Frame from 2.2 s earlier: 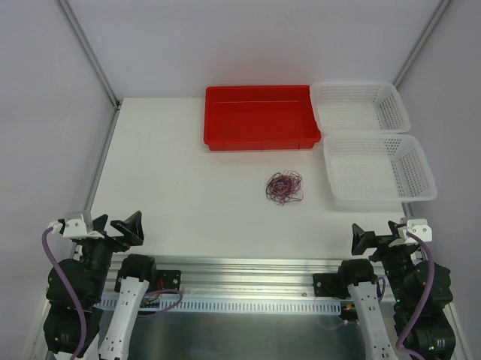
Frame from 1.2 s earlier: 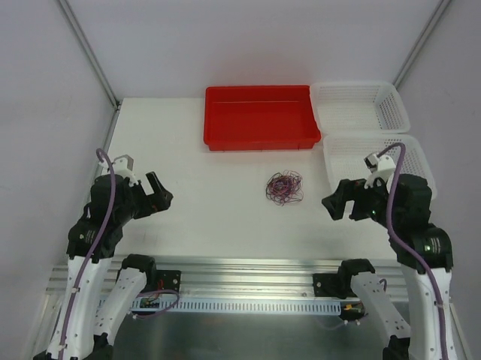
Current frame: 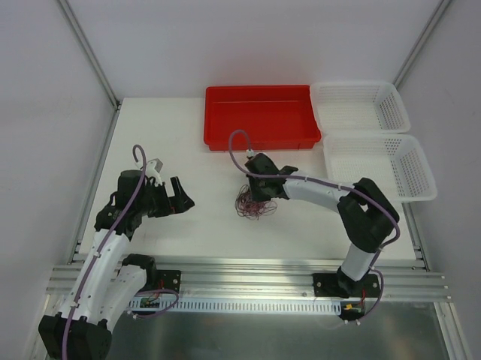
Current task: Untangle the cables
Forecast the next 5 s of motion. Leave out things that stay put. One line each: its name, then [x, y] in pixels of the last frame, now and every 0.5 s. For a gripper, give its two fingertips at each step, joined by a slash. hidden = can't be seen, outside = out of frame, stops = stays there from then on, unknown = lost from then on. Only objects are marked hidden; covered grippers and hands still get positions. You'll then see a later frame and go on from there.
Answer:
tangled cable bundle: [254, 202] [231, 203] [227, 212] [224, 218] [231, 212] [249, 204] [270, 203] [260, 213] [257, 213] [257, 213] [272, 195]
dark brown cable: [254, 202] [229, 203] [225, 212] [222, 217] [224, 210] [227, 198] [209, 193] [192, 210] [192, 211] [191, 209] [199, 198]
thin pink cable: [254, 202] [231, 203] [227, 212] [224, 218] [232, 212] [250, 205] [272, 205] [262, 216] [259, 216] [259, 216] [273, 198]
thin pink cable: [254, 202] [231, 203] [227, 212] [224, 218] [232, 212] [250, 205] [272, 205] [262, 216] [259, 216] [259, 216] [273, 198]
robot's left gripper: [170, 206]/[193, 202] [181, 206]/[201, 203] [196, 212]/[212, 210] [205, 208]/[212, 207] [207, 208]/[208, 208] [194, 193]/[195, 193] [158, 173]/[159, 173] [156, 192]/[157, 192] [156, 192]/[158, 192] [156, 193]/[157, 193] [152, 192]/[153, 192]
robot's right gripper: [254, 199]/[255, 199] [232, 201]/[232, 201] [233, 216]/[233, 216] [224, 216]/[224, 215] [222, 216]/[222, 216] [255, 199]/[255, 199] [281, 197]/[281, 197] [283, 206]/[295, 205] [239, 208]/[251, 202] [242, 214]/[250, 209] [265, 198]/[265, 198]

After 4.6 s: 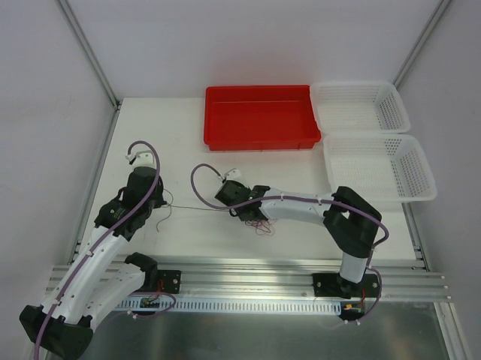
tangled cable bundle: [257, 213] [277, 189] [297, 186] [274, 210] [268, 212] stops
dark brown cable: [191, 208] [201, 194] [150, 205] [161, 207] [185, 200] [199, 204] [203, 190] [215, 179] [266, 179] [318, 180] [363, 180]
thin pink cable: [259, 216] [278, 192] [298, 190] [276, 213] [269, 215] stops
thin pink cable: [259, 216] [278, 192] [298, 190] [276, 213] [269, 215] stops
robot's left gripper: [156, 193]/[157, 192] [149, 192]/[150, 192] [135, 194]/[136, 194] [144, 192]/[145, 192] [174, 186]/[175, 186] [189, 190]/[189, 190] [190, 191]/[191, 192] [172, 184]/[195, 193] stops
robot's right gripper: [248, 210]/[251, 208] [275, 184]/[275, 184] [301, 177]/[301, 177] [276, 198]/[292, 196] [239, 213]/[256, 200] [200, 212]/[215, 197] [200, 201]/[200, 201] [219, 161]/[219, 161] [320, 119]/[320, 119] [383, 161]/[383, 161] [356, 154]/[380, 169]

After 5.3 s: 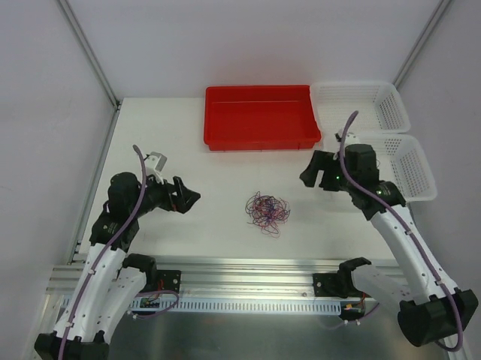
tangled cable bundle: [268, 212] [268, 212] [266, 212] [254, 207] [232, 204] [199, 205] stops
thin pink cable: [269, 215] [269, 215] [269, 215] [265, 209] [262, 203] [263, 200] [238, 205] stops
thin pink cable: [269, 215] [269, 215] [269, 215] [261, 211] [249, 207] [235, 207] [224, 221] stops
robot's left gripper: [178, 187]/[200, 193] [208, 202]/[229, 207] [242, 204]/[262, 208] [252, 210]/[253, 211] [211, 196]/[212, 196] [181, 203]/[182, 202] stops
robot's right gripper: [302, 176]/[325, 178] [279, 211]/[293, 209] [273, 211]/[284, 210] [282, 213]/[282, 213] [302, 196]/[302, 196] [307, 196]/[307, 196] [283, 204]/[299, 201] [245, 210]/[258, 206] [245, 218]/[253, 217] [253, 215]/[261, 214] [229, 231]/[239, 225]

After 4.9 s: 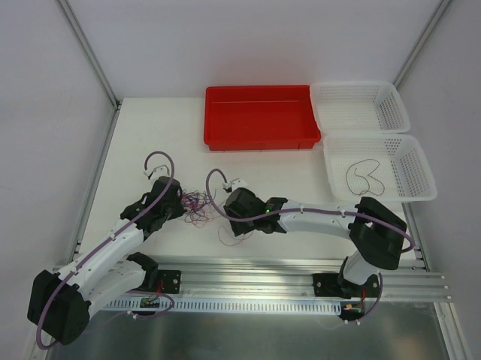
tangled cable bundle: [196, 205] [196, 205] [195, 205] [187, 202] [182, 199] stops
thin pink cable: [236, 207] [237, 207] [247, 203] [294, 180] [339, 162] [320, 153] [294, 114] [268, 118] [250, 121] stops
thin pink cable: [223, 222] [224, 221] [225, 218] [224, 213] [216, 214] stops
robot's left gripper: [180, 206]/[181, 206] [180, 206]/[181, 206] [178, 207]/[179, 207] [168, 208]/[169, 208] [164, 199]/[175, 193] [150, 179]/[178, 173] [147, 188]/[176, 185] [147, 189]/[176, 186] [148, 189]/[177, 186] [151, 191]/[179, 188] [154, 198]/[181, 196]
robot's right gripper: [233, 228]/[243, 223] [223, 238]/[231, 233] [244, 215]/[244, 215] [340, 162]/[340, 162] [349, 157]/[349, 157] [319, 135]/[319, 135] [298, 84]/[298, 84] [264, 92]/[268, 91] [254, 116]/[274, 110] [237, 184]/[255, 175] [220, 218]/[237, 208]

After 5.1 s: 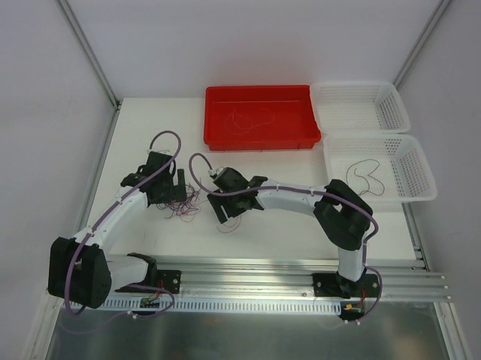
thin pink cable: [216, 214] [215, 214] [217, 209] [232, 198] [264, 192] [293, 193] [286, 198] [253, 209] [240, 212] stops
robot's left gripper: [155, 200]/[181, 198] [159, 201]/[179, 200] [161, 202]/[175, 201] [165, 202]/[169, 202] stops
robot's right gripper: [220, 219]/[237, 209] [228, 212]/[233, 210] [242, 201]/[242, 201] [260, 185]/[260, 185] [328, 165]/[328, 165] [365, 171]/[365, 171] [400, 163]/[400, 163] [283, 188]/[284, 187] [240, 204]/[256, 192] [221, 219]/[232, 208] [229, 218]/[229, 218]

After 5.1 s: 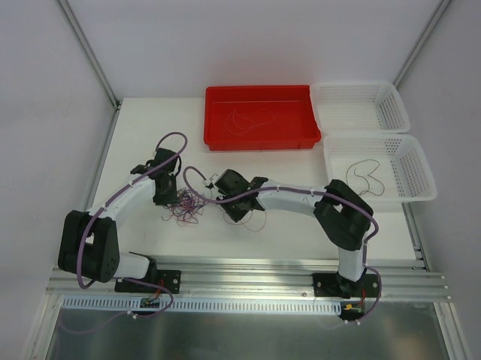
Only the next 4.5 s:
tangled cable bundle: [185, 205] [189, 205] [195, 207] [203, 209] [206, 209] [202, 204] [187, 193] stops
thin pink cable: [238, 214] [238, 199] [258, 191] [259, 188] [257, 189] [263, 188] [280, 182] [268, 195] [264, 200] [264, 200]
robot's left gripper: [167, 204]/[172, 203] [168, 204]/[171, 204] [168, 205]/[172, 205] [170, 204]/[188, 198] [192, 220]/[206, 211] [190, 210]/[191, 210] [158, 184]/[159, 183] [171, 191]/[172, 191] [181, 199]/[182, 199] [182, 199]/[183, 199]
robot's right gripper: [233, 217]/[233, 217] [257, 175]/[257, 175] [282, 166]/[282, 166] [271, 160]/[271, 160] [262, 165]/[262, 165] [280, 159]/[280, 159] [314, 151]/[314, 151] [275, 179]/[285, 175] [225, 188]/[238, 182] [194, 209]/[204, 206]

